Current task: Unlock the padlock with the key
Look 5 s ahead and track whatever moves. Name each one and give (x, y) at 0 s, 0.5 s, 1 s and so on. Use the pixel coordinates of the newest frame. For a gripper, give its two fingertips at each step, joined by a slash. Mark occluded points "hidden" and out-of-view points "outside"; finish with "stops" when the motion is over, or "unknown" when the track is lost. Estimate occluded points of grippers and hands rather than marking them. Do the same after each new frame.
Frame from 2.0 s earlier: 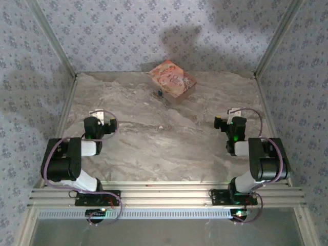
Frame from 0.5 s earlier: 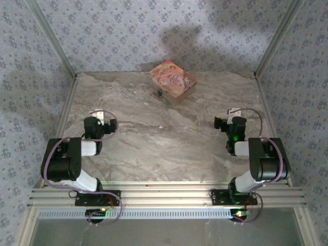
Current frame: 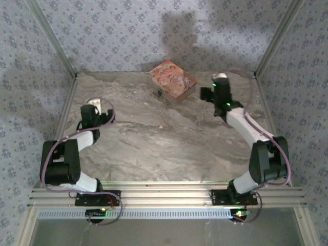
pink illustrated box: (172, 82) (172, 82) (172, 84) (174, 94) (179, 106) (178, 102) (175, 98) (177, 98) (180, 100) (179, 103) (175, 104)
small blue padlock: (160, 93) hidden hidden (166, 109) (174, 122) (172, 118) (169, 113) (170, 113) (176, 115) (179, 119) (174, 121)
robot's left gripper: (94, 112)/(110, 110) (110, 109)/(125, 105) (115, 114)/(129, 109) (120, 116)/(134, 111) (138, 108)/(151, 106) (151, 107)/(159, 105) (154, 107)/(162, 105) (147, 92)/(156, 89) (158, 102)/(168, 100) (156, 108)/(165, 105) (141, 110)/(151, 108)
robot's right gripper: (205, 90)/(221, 90) (155, 88)/(167, 82) (165, 91)/(171, 88) (175, 109)/(179, 107) (191, 112)/(202, 114) (189, 116)/(199, 120) (192, 108)/(202, 112) (190, 105)/(199, 109) (194, 103)/(203, 108) (192, 103)/(200, 107) (184, 106)/(193, 110)

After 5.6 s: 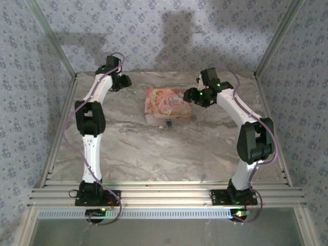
small silver key: (127, 92) (127, 92) (127, 92) (129, 96) (130, 103) (130, 109) (137, 109) (138, 107) (140, 110) (142, 113) (147, 117)
robot's left gripper: (122, 87)/(129, 84) (122, 88)/(127, 86) (123, 90)/(128, 88) (127, 92)/(128, 91) (123, 112)/(123, 112) (129, 109)/(129, 109) (133, 109)/(133, 109) (136, 107)/(136, 107) (135, 109)/(135, 109) (135, 112)/(135, 112) (130, 114)/(139, 115)
robot's right gripper: (185, 99)/(195, 102) (183, 101)/(193, 103) (184, 100)/(194, 103) (185, 102)/(195, 105) (183, 113)/(193, 116) (176, 119)/(184, 122) (154, 119)/(160, 119) (143, 106)/(148, 107) (138, 111)/(141, 111) (140, 113)/(140, 113) (155, 113)/(155, 113)

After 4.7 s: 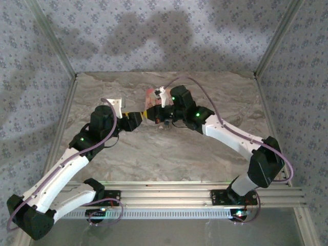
small silver key: (143, 114) (150, 119) (153, 120) (153, 119) (154, 118) (157, 118) (158, 118) (158, 117) (158, 116) stops
robot's left gripper: (132, 114)/(141, 114) (137, 113)/(144, 115) (150, 121)/(152, 124) (153, 124)/(153, 125) (154, 122)/(154, 122) (158, 120)/(158, 120) (157, 119)/(157, 119) (155, 121)/(156, 122) (155, 118)/(157, 119) (157, 117)/(158, 118) (158, 117)/(158, 117)
robot's right gripper: (145, 113)/(145, 113) (156, 118)/(156, 118) (156, 122)/(156, 122) (156, 122)/(156, 122) (162, 112)/(167, 110) (155, 110)/(157, 110) stops

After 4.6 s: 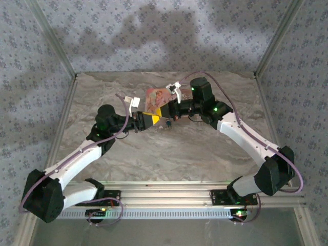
pink illustrated box: (169, 106) (169, 106) (169, 106) (169, 106) (169, 106) (169, 106) (169, 104) (170, 103) (166, 105) (164, 107) (162, 107)
small silver key: (160, 117) (160, 117) (155, 124) (150, 131) (145, 138) (144, 142) (144, 142) (144, 142) (147, 140) (150, 136) (153, 131)
robot's left gripper: (158, 117)/(159, 118) (158, 117)/(158, 117) (152, 123)/(152, 123) (144, 135)/(145, 135) (143, 138)/(143, 138) (143, 142)/(143, 142) (143, 142)/(143, 142) (142, 141)/(143, 141) (145, 141)/(146, 141) (151, 137)/(151, 137) (153, 133)/(153, 133)
robot's right gripper: (156, 111)/(156, 111) (156, 111)/(156, 111) (162, 112)/(168, 111) (169, 133)/(178, 133) (163, 123)/(172, 123) (164, 122)/(172, 123) (165, 120)/(172, 120) (168, 119)/(171, 119) (165, 122)/(168, 122) (161, 122)/(164, 123) (161, 121)/(163, 121)

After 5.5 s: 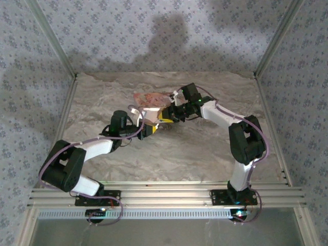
small silver key: (157, 126) (157, 125) (158, 123) (158, 121) (159, 122) (159, 122) (159, 122) (159, 121) (159, 121) (152, 127) (145, 131)
robot's left gripper: (155, 128)/(155, 128) (155, 126)/(155, 126) (156, 124)/(156, 124) (157, 123)/(157, 123) (158, 124)/(158, 124) (158, 124)/(158, 125) (158, 124)/(158, 124) (158, 124)/(158, 124) (157, 123)/(158, 123) (151, 131)/(151, 131) (143, 131)/(143, 131)
robot's right gripper: (160, 118)/(162, 119) (160, 118)/(161, 119) (160, 118)/(162, 119) (161, 117)/(162, 118) (161, 118)/(163, 119) (161, 118)/(163, 119) (162, 119)/(163, 120) (162, 119)/(164, 119) (162, 118)/(164, 119) (163, 119)/(164, 120) (159, 126)/(167, 127)

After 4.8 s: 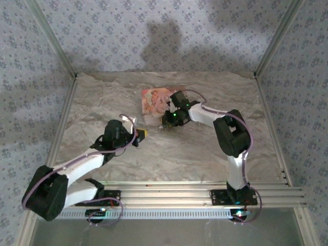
small silver key: (147, 131) (142, 130) (144, 128) (147, 125) (148, 125) (149, 125) (154, 121) (159, 114) (159, 115) stops
robot's left gripper: (146, 131)/(146, 132) (140, 131)/(140, 131) (145, 125)/(145, 125) (147, 126)/(147, 126) (147, 126)/(147, 126) (146, 126)/(147, 126) (140, 120)/(146, 123) (148, 115)/(150, 119) (161, 117)/(161, 120) stops
robot's right gripper: (163, 124)/(166, 124) (162, 128)/(172, 129) (156, 117)/(164, 120) (150, 117)/(157, 121) (147, 120)/(153, 123) (148, 120)/(148, 120) (154, 114)/(154, 114) (160, 115)/(160, 115) (159, 113)/(159, 113) stops

